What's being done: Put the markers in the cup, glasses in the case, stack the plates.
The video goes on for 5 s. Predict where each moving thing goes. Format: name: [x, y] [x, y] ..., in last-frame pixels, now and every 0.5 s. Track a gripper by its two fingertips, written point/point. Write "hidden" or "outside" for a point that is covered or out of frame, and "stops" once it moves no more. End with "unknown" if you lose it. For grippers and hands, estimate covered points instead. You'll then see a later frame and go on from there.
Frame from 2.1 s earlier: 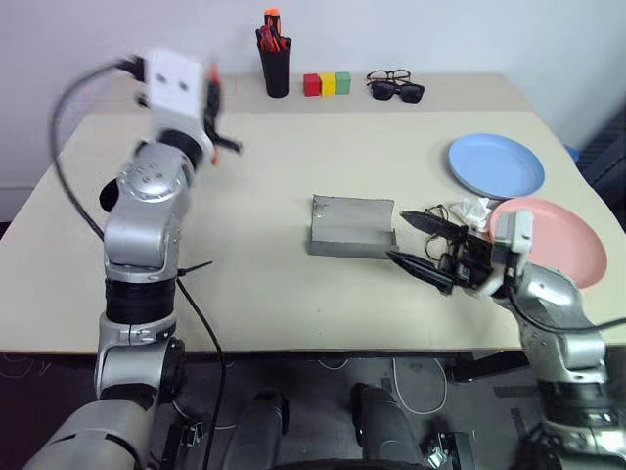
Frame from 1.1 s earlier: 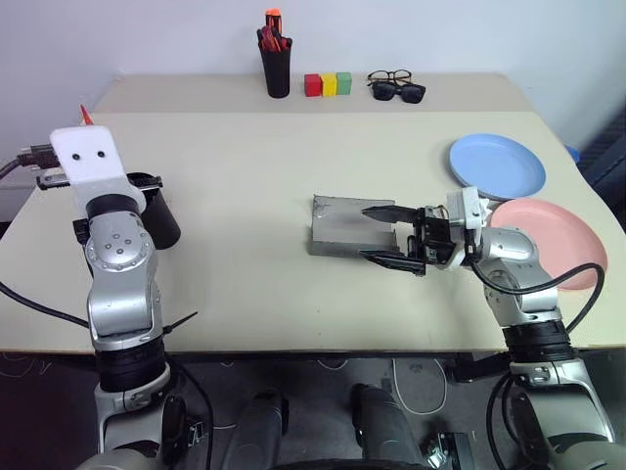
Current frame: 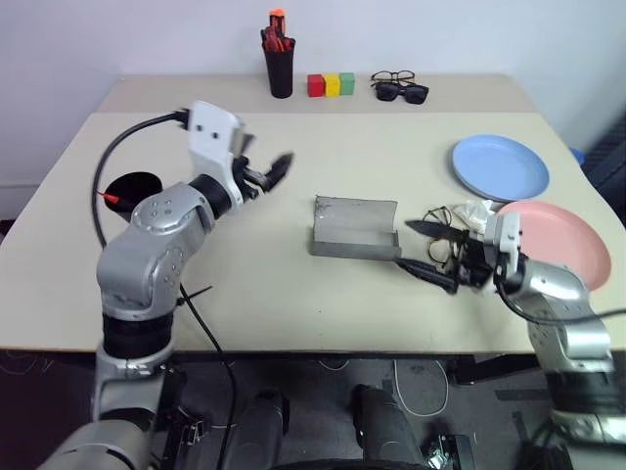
gray glasses case: [354, 229] [354, 229] [354, 229] [348, 236] [340, 244] [333, 252] [344, 255] [353, 256] stops
left gripper: [252, 135]/[292, 154] [324, 217]/[327, 248] [334, 236]/[328, 266] [326, 251]/[324, 270] [319, 264]/[319, 278] [312, 277]/[314, 286] [322, 281]/[324, 289] [332, 275]/[333, 295] [332, 254]/[335, 278] [332, 234]/[338, 262] [329, 227]/[338, 257]
right gripper: [405, 222]/[393, 259] [455, 286]/[429, 313] [474, 304]/[442, 326] [472, 292]/[441, 316] [467, 282]/[437, 307] [463, 272]/[434, 298] [466, 275]/[437, 300] [471, 275]/[441, 300] [460, 257]/[442, 273] [449, 239]/[443, 247] [437, 232]/[435, 235]

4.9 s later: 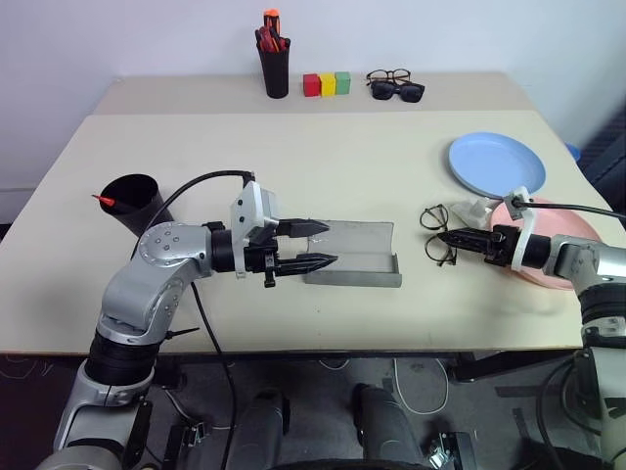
gray glasses case: [351, 255] [351, 255] [351, 255] [351, 255] [351, 255] [353, 255] [359, 258] [364, 259] [362, 264] [363, 275] [363, 277]
thin-framed eyeglasses: [441, 236] [439, 235] [437, 232] [404, 238] [369, 246] [352, 255] [354, 270] [359, 271] [356, 271] [356, 273] hidden
left gripper: [331, 227]/[338, 258] [325, 227]/[335, 256] [320, 226]/[333, 255] [296, 242]/[307, 273] [270, 261]/[278, 292] [260, 257]/[268, 288] [283, 213]/[293, 238] [336, 191]/[338, 195] [344, 218]/[346, 224] [347, 242]/[350, 255] [368, 227]/[373, 258]
right gripper: [438, 233]/[436, 236] [433, 231]/[432, 234] [428, 227]/[427, 229] [396, 237]/[395, 240] [362, 249]/[361, 253] [354, 243]/[352, 256] [387, 227]/[382, 262] [466, 293]/[446, 332] [488, 298]/[457, 330] [494, 285]/[463, 313] [504, 265]/[480, 284]

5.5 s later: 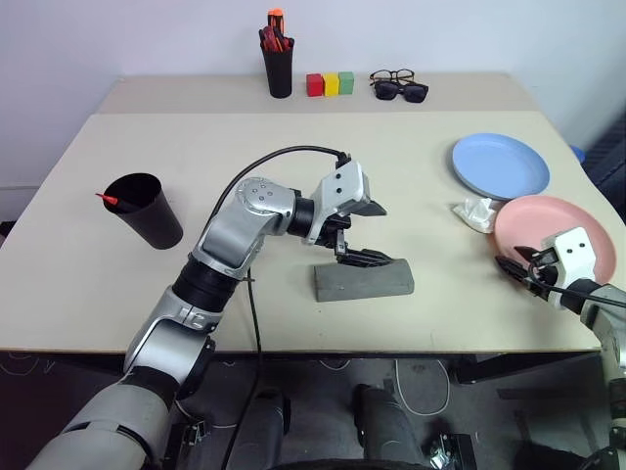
red and black marker: [131, 208] [127, 210] [119, 213] stops
pink plate: [555, 242] [555, 208] [548, 143] [522, 163] [509, 169] [508, 167] [496, 159] [492, 157] stops
crumpled white tissue: [474, 214] [473, 213] [469, 211] [469, 211] [467, 210] [466, 210] [466, 210] [464, 211] [462, 212] [454, 214] [483, 163]
left gripper: [387, 213]/[394, 260] [385, 202]/[400, 247] [369, 194]/[393, 235] [358, 198]/[385, 236] [361, 204]/[388, 240] [363, 202]/[390, 239] [350, 200]/[379, 236] stops
right gripper: [514, 247]/[495, 257] [509, 220]/[501, 225] [506, 154]/[496, 161] [507, 130]/[475, 154] [514, 175]/[476, 201] [523, 204]/[486, 223] [515, 187]/[478, 204] [490, 197]/[459, 209] [479, 200]/[449, 210] [463, 207]/[454, 211] [493, 157]/[486, 161]

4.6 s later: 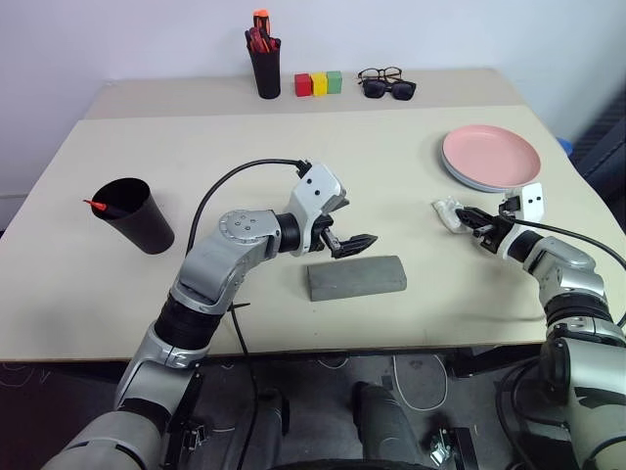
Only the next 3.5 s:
red and black marker: [119, 213] [119, 213] [119, 213] [119, 213] [119, 213] [122, 212] [131, 208] [131, 208]
crumpled white tissue: [453, 214] [487, 155] [535, 133] [527, 141] [512, 166] [505, 171] [514, 175] [514, 175]
left gripper: [349, 202]/[379, 237] [352, 201]/[381, 236] [338, 195]/[371, 227] [325, 197]/[358, 230] [318, 199]/[352, 231] [315, 205]/[347, 239] [269, 240]/[295, 278] [246, 258]/[268, 300]
right gripper: [461, 208]/[455, 211] [498, 149]/[491, 153] [537, 132]/[531, 136] [530, 139]/[524, 143] [541, 116]/[522, 126] [524, 152]/[504, 159] [548, 245]/[530, 257] [562, 292]/[546, 305]

